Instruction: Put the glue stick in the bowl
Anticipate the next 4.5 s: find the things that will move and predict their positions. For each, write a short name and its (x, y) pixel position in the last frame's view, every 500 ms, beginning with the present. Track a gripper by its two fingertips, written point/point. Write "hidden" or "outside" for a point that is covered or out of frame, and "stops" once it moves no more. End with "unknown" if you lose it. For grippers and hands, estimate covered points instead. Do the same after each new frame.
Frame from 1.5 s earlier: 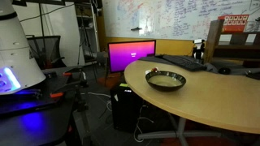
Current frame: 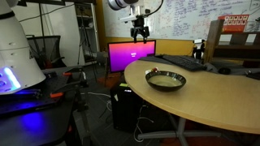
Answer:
glue stick with white cap: (152, 71) (152, 71) (152, 71) (152, 71) (152, 70) (153, 69) (162, 62) (166, 70) (165, 72) (164, 79)
gripper: (145, 44)/(136, 43) (153, 57)/(144, 56) (157, 65)/(147, 63) (158, 70)/(150, 67) (157, 72)/(153, 71) (157, 70)/(153, 69) (165, 63)/(160, 62) (170, 70)/(165, 70) (170, 72)/(164, 72) (171, 70)/(160, 72)

